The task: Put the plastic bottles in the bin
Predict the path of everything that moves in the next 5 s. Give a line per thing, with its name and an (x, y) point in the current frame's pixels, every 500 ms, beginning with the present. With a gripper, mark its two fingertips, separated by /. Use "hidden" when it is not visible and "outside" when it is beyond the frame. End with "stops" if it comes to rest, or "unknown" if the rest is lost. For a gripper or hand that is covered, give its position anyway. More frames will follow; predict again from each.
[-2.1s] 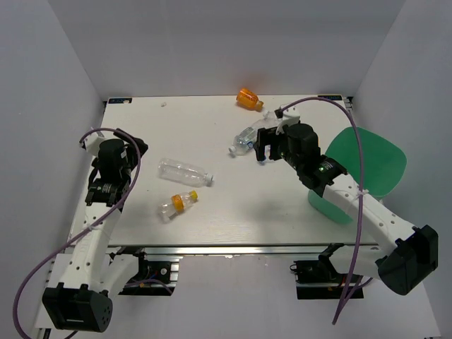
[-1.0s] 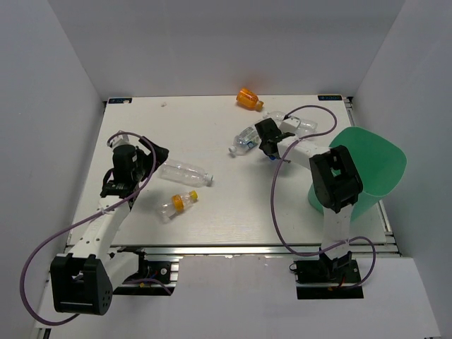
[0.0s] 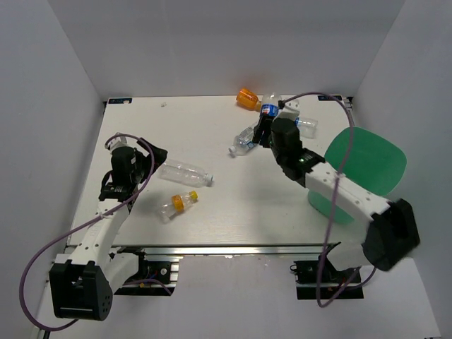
Pepsi bottle with blue cap: (269, 111) (344, 134) hidden hidden hidden hidden (354, 182) (354, 182) (354, 182) hidden hidden
clear unlabelled bottle: (185, 173) (185, 173) (185, 173) (185, 173) (185, 173) (185, 168) (203, 149) (230, 139) (250, 130) (342, 119) (376, 147)
robot's left gripper: (150, 165)/(165, 151) (155, 181)/(169, 166) (154, 188)/(169, 173) (154, 191)/(169, 175) (163, 181)/(177, 164) (172, 166)/(180, 157) (194, 143)/(203, 135) (223, 138)/(233, 133) (220, 142)/(239, 135) (178, 149)/(197, 135) (175, 163)/(194, 149)
robot's right gripper: (257, 127)/(273, 129) (329, 137)/(343, 148) (312, 135)/(337, 145) (282, 134)/(308, 132) (277, 141)/(301, 138) (272, 149)/(296, 144) (247, 169)/(264, 155) (232, 170)/(246, 157) (238, 160)/(251, 153) (332, 140)/(352, 150) (346, 152)/(371, 169)

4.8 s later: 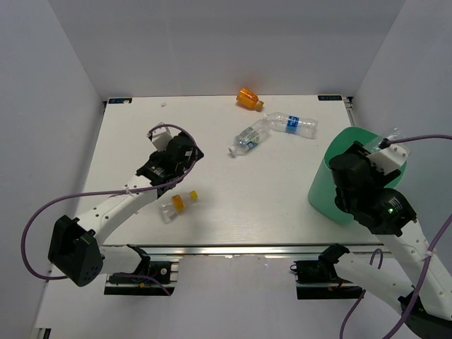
clear unlabelled bottle: (376, 147) hidden (352, 191) stops
clear bottle with yellow cap: (177, 205) (177, 205) (177, 205) hidden (177, 205) (172, 201) (167, 197) (172, 190) (196, 163) (196, 159) (198, 158)
robot's left gripper: (177, 162)/(196, 149) (172, 167)/(191, 153) (181, 200)/(197, 184) (182, 213)/(197, 195) (172, 215)/(185, 196) (166, 215)/(177, 195) (159, 204)/(169, 184) (164, 195)/(171, 184) (189, 163)/(198, 152) (194, 166)/(203, 155) (194, 166)/(203, 155)
robot's right gripper: (347, 155)/(370, 171) (330, 141)/(358, 153) (261, 136)/(285, 131) (259, 138)/(283, 132) (260, 139)/(283, 132) (260, 141)/(283, 133) (259, 143)/(282, 134) (256, 147)/(278, 138) (221, 188)/(234, 173) (201, 183)/(217, 168) (198, 180)/(207, 172)

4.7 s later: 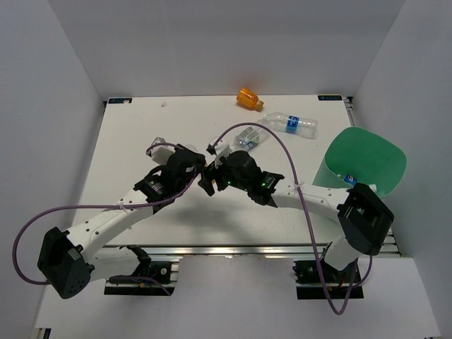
clear bottle with yellow cap: (196, 159) (199, 158) (205, 155) (242, 136) (332, 121) (360, 141) hidden hidden hidden hidden hidden
clear bottle with green and white label: (249, 138) (249, 138) (249, 138) (249, 138) (249, 138) (249, 138) (249, 138) (249, 138) (248, 138) (249, 124) (255, 122)
robot's left gripper: (194, 167)/(203, 156) (196, 166)/(204, 155) (192, 166)/(207, 150) (157, 150)/(173, 131) (176, 144)/(198, 136) (212, 139)/(229, 147) (222, 137)/(237, 148) (228, 144)/(240, 156) (230, 152)/(235, 156) (230, 138)/(236, 142) (247, 150)/(252, 154)
robot's right gripper: (199, 181)/(213, 169) (200, 180)/(209, 172) (206, 175)/(214, 168) (232, 159)/(242, 154) (330, 140)/(342, 145) (345, 156)/(366, 170) (322, 141)/(348, 149) (279, 149)/(301, 142) (281, 148)/(303, 139) (274, 151)/(294, 141) (263, 138)/(280, 134)

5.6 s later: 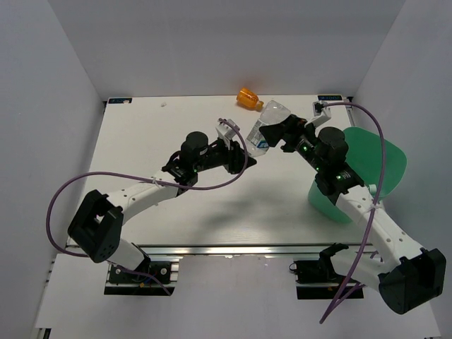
clear bottle with green and white label: (266, 129) (269, 130) hidden hidden hidden hidden hidden (370, 181) stops
robot's left gripper: (252, 156)/(257, 161) (244, 151)/(259, 165) (190, 136)/(211, 134) (178, 148)/(198, 143) (176, 150)/(197, 144) (166, 162)/(187, 153) (165, 161)/(185, 153) (169, 157)/(189, 150) stops
robot's right gripper: (261, 127)/(277, 129) (268, 122)/(281, 125) (344, 80)/(368, 87) (378, 123)/(407, 140) (326, 112)/(356, 114) (231, 115)/(250, 101) (238, 122)/(254, 110) (267, 115)/(281, 104) (272, 115)/(283, 105) (270, 117)/(275, 112) (237, 81)/(244, 74)

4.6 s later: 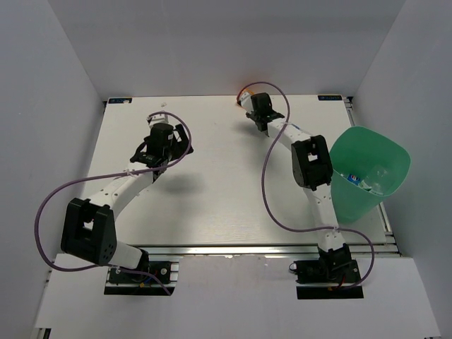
clear bottle with blue label and white cap: (290, 129) hidden hidden (385, 154) (371, 156) (364, 158) stops
small orange bottle: (249, 100) (249, 100) (249, 100) (249, 100) (249, 100) (249, 100) (249, 100) (246, 100) (231, 87) (286, 89) hidden
robot's right gripper: (265, 118)/(270, 113) (246, 68)/(255, 62) (347, 85)/(360, 87) (340, 99)/(371, 103) (261, 90)/(285, 78) (228, 101)/(245, 90) (243, 103)/(258, 95) (239, 102)/(251, 95) (233, 99)/(245, 90) (287, 81)/(310, 80) (350, 138)/(371, 148)

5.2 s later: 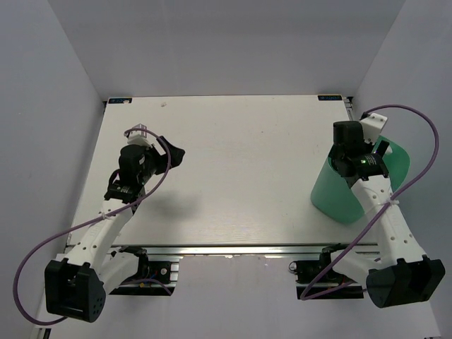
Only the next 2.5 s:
green bin: (360, 173) (350, 175) stops
robot's left gripper: (165, 157)/(183, 151) (164, 159)/(182, 152) (162, 160)/(181, 153) (160, 157)/(179, 150) (157, 152)/(176, 144) (155, 152)/(174, 143)
robot's right gripper: (345, 152)/(370, 162) (325, 151)/(351, 157) (338, 128)/(367, 136) (335, 124)/(364, 130) (301, 126)/(325, 122) (236, 151)/(252, 137)

